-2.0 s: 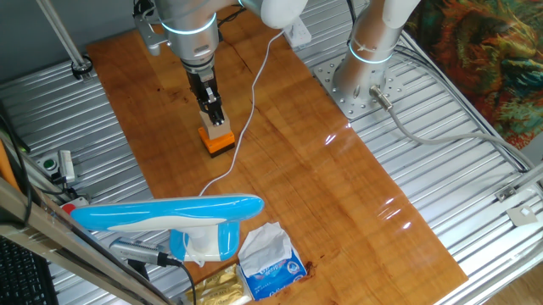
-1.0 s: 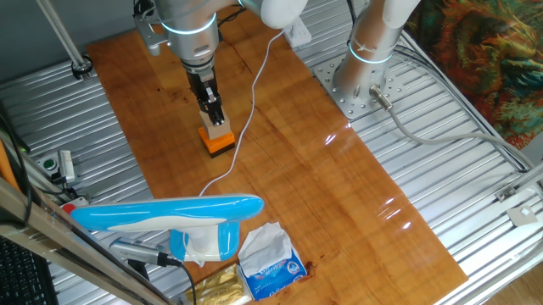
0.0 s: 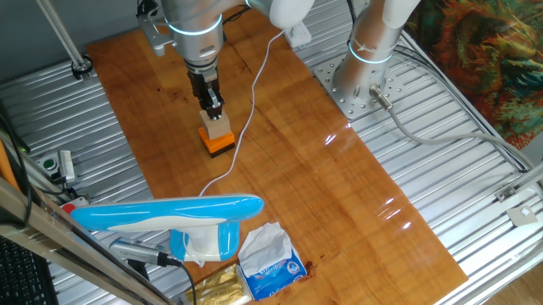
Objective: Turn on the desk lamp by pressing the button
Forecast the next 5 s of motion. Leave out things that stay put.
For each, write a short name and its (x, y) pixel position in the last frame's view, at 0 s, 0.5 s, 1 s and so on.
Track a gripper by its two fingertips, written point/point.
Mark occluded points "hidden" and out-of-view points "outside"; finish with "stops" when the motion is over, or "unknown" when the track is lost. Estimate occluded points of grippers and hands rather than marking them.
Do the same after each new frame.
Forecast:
gripper: (212, 119)/(204, 106) (209, 113)/(209, 112) (209, 113)/(209, 113) (209, 112)/(209, 112) (205, 133)/(205, 133) (200, 155)/(200, 155) (201, 167)/(201, 167) (202, 183)/(202, 183) (200, 194)/(200, 194) stops

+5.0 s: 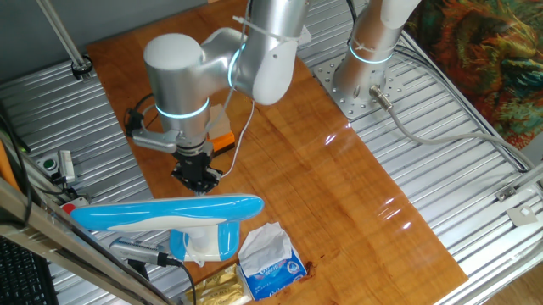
gripper: (201, 196)/(201, 196) (201, 198)/(201, 198) (201, 198)/(201, 198) (201, 198)/(201, 198) (200, 197)/(200, 197) (202, 198)/(202, 198) (208, 203)/(208, 203) (209, 206)/(209, 206) stops

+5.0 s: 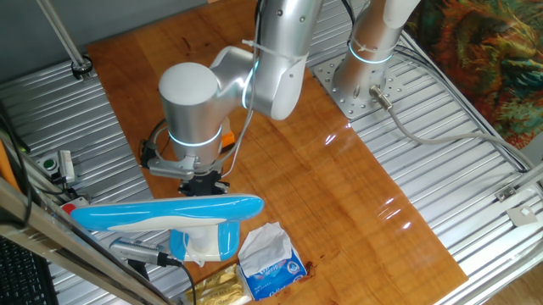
gripper: (206, 207)/(206, 207) (206, 206)/(206, 206) (205, 207)/(205, 207) (205, 207)/(205, 207) (204, 207)/(204, 207) (203, 198)/(203, 198) (203, 176)/(203, 176) (203, 149)/(203, 149) (201, 143)/(201, 143) stops

